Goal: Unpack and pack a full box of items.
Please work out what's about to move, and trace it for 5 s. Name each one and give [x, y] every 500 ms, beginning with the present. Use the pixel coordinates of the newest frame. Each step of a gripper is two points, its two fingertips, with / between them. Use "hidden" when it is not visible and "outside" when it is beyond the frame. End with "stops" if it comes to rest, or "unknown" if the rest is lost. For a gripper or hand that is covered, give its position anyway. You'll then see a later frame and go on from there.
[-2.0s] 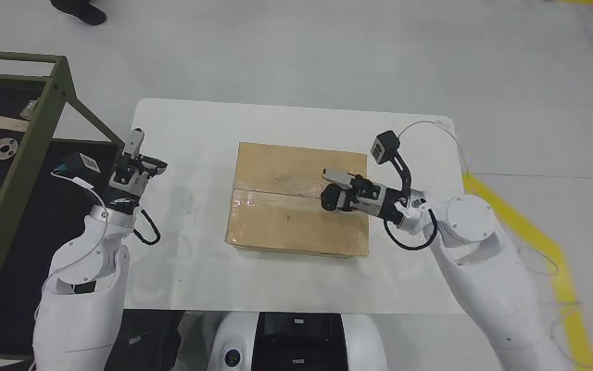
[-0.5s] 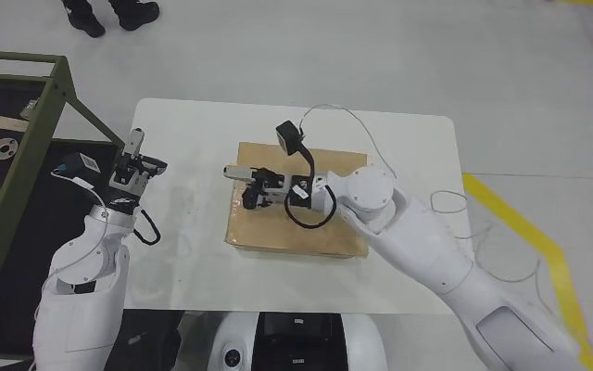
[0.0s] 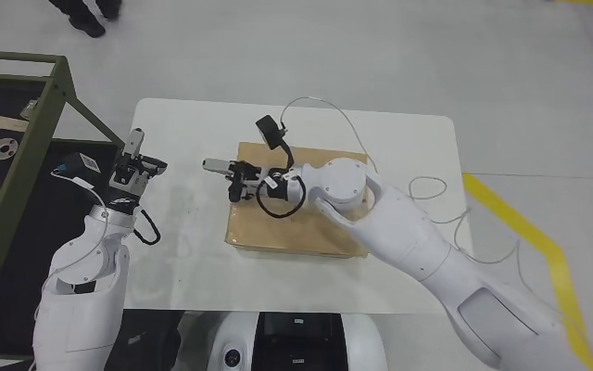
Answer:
robot's right gripper: [204, 161]/[231, 189] [202, 161]/[232, 191] [210, 160]/[240, 189] [230, 157]/[258, 187] [242, 163]/[270, 191] [230, 174]/[262, 197] [204, 178]/[242, 197] [202, 172]/[239, 194] [226, 172]/[259, 196] [251, 168]/[280, 194] [273, 167]/[299, 195]

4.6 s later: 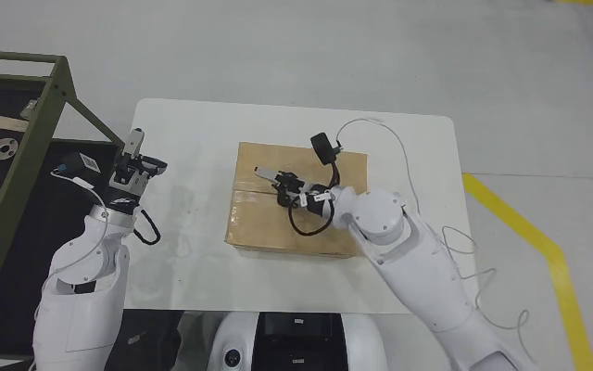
robot's right gripper: [256, 168]/[283, 194] [278, 166]/[303, 194] [301, 168]/[324, 197] [330, 165]/[348, 198] [355, 162]/[367, 199] [335, 158]/[350, 190] [260, 164]/[287, 189] [206, 167]/[239, 190] [193, 162]/[226, 189] [207, 162]/[238, 189] [225, 170]/[256, 194]

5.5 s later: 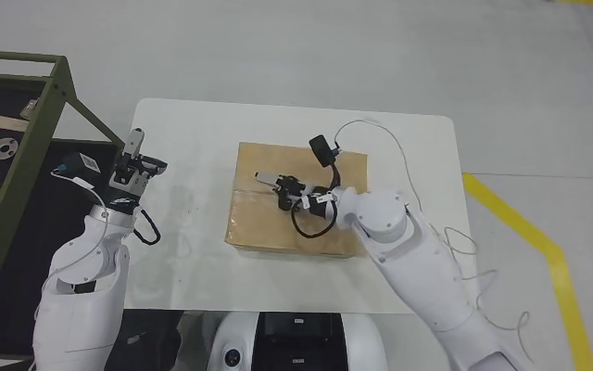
robot's right gripper: [256, 174]/[285, 199] [298, 171]/[320, 200] [338, 167]/[354, 200] [341, 168]/[356, 201] [309, 169]/[330, 199] [272, 177]/[298, 202] [298, 169]/[320, 199] [344, 168]/[359, 202] [350, 164]/[362, 199] [343, 156]/[354, 192] [297, 163]/[317, 194]

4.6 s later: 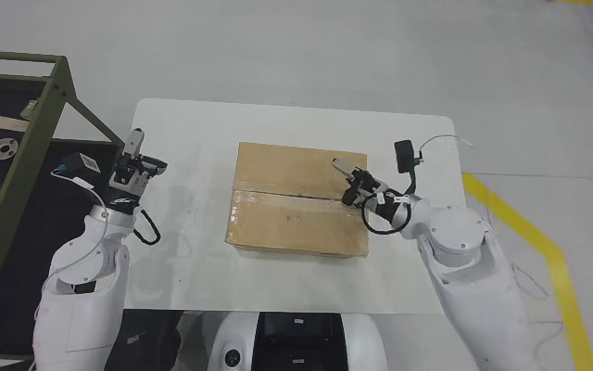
robot's right gripper: [334, 158]/[347, 193] [291, 162]/[312, 192] [247, 167]/[276, 194] [227, 162]/[258, 188] [270, 145]/[289, 176] [374, 132]/[365, 167] [393, 139]/[380, 173] [365, 165]/[362, 201] [374, 163]/[369, 202] [370, 162]/[366, 201] [375, 160]/[370, 198]

